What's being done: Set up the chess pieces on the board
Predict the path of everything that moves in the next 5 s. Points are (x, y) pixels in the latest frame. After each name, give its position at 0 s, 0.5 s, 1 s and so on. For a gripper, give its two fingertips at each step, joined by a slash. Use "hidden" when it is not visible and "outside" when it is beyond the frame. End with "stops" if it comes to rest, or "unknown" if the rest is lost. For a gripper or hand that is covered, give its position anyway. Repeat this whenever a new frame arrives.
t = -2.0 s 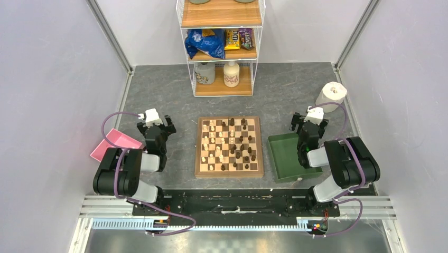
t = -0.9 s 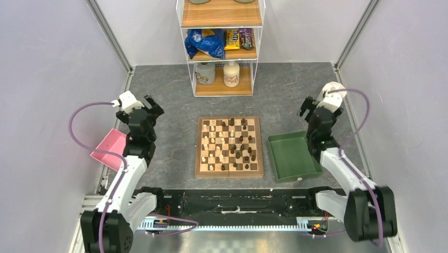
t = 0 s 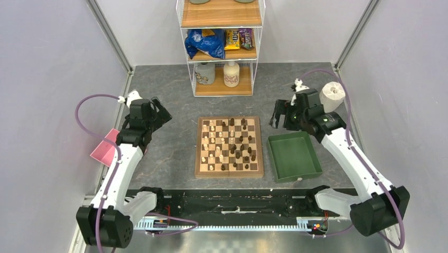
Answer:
green tray: (294, 156) (294, 156) (294, 156) (295, 156) (306, 156) stops
robot's left gripper: (150, 124)/(167, 113) (151, 114)/(169, 105) (150, 125)/(168, 116) (151, 125)/(169, 116) (151, 125)/(169, 116) (152, 125)/(170, 116) (151, 124)/(169, 115) (148, 122)/(167, 113) stops
robot's right gripper: (270, 123)/(289, 124) (254, 125)/(269, 125) (252, 130)/(263, 130) (257, 146)/(267, 146) (273, 140)/(282, 141) (257, 145)/(267, 144) (243, 119)/(253, 118) (229, 118)/(239, 116) (229, 119)/(236, 117) (231, 121)/(233, 120) (234, 113)/(236, 113)

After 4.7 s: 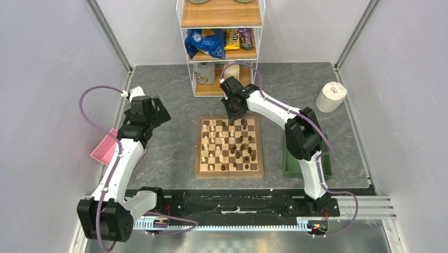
tall dark chess piece: (232, 122) (246, 126) (254, 134) (253, 141) (252, 143) (251, 143) (251, 143) (251, 143) (251, 143) (251, 143) hidden
robot's right gripper: (231, 120)/(233, 120) (247, 112)/(248, 112) (254, 132)/(256, 132) (255, 140)/(256, 139) (251, 141)/(253, 140) (252, 141)/(253, 141) (250, 141)/(257, 140) (249, 140)/(256, 139) (248, 146)/(253, 145) (249, 148)/(251, 147) (252, 147)/(253, 147)

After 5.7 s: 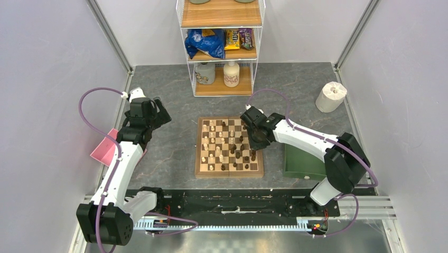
robot's right gripper: (254, 149)/(254, 149) (252, 148)/(253, 148) (249, 149)/(257, 148) (247, 140)/(254, 139) (251, 139)/(253, 139) (253, 140)/(255, 140) (252, 140)/(254, 140) (251, 140)/(253, 139) (249, 141)/(255, 140) (244, 130)/(252, 129) (247, 134)/(253, 133)

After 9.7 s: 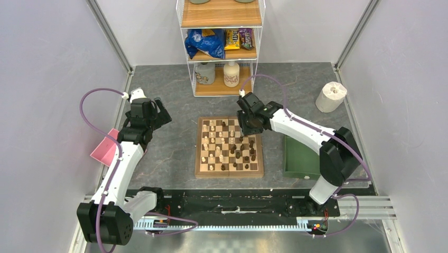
dark chess bishop: (238, 154) (238, 154) (238, 154) (238, 154) (238, 154) (239, 153) hidden (251, 132) (251, 135) stops
robot's right gripper: (242, 135)/(249, 133) (233, 148)/(240, 146) (235, 152)/(240, 150) (236, 153)/(239, 151) (236, 154)/(238, 153) (238, 152)/(239, 152) (254, 124)/(254, 124) (252, 130)/(252, 130) (251, 133)/(251, 133) stops

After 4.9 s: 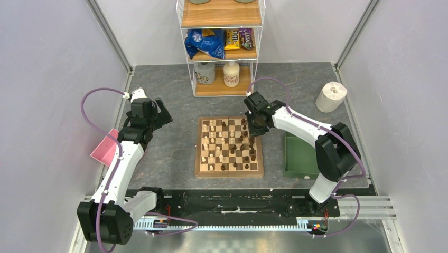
robot's right gripper: (251, 136)/(253, 136) (248, 131)/(256, 129) (239, 137)/(247, 135) (240, 141)/(247, 139) (234, 145)/(241, 143) (229, 148)/(235, 146) (230, 148)/(234, 147) (230, 149)/(234, 147) (230, 150)/(234, 148) (232, 146)/(232, 146) (250, 119)/(250, 119)

